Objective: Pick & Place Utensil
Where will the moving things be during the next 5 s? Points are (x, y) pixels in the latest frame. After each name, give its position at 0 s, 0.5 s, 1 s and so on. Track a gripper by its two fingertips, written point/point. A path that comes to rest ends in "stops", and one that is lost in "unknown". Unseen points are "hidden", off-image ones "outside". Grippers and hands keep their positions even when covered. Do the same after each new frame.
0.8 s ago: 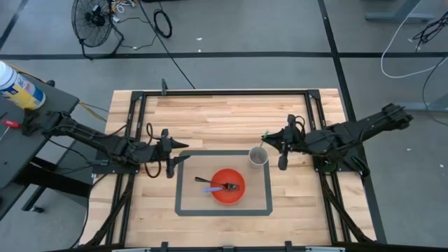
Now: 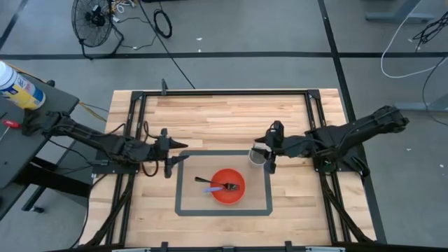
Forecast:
robot's left gripper: (188, 146)/(190, 156) (183, 142)/(185, 152) (181, 137)/(183, 146) (174, 131)/(177, 140) (170, 130)/(173, 138) (164, 128)/(167, 135) (167, 131)/(169, 138) (172, 144)/(172, 145) (171, 152)/(171, 152) (173, 150)/(173, 150) (174, 147)/(174, 147)
robot's right gripper: (251, 149)/(253, 142) (254, 147)/(257, 137) (268, 122)/(274, 114) (265, 129)/(267, 120) (285, 136)/(284, 132) (289, 144)/(289, 144) (281, 147)/(281, 147) stops

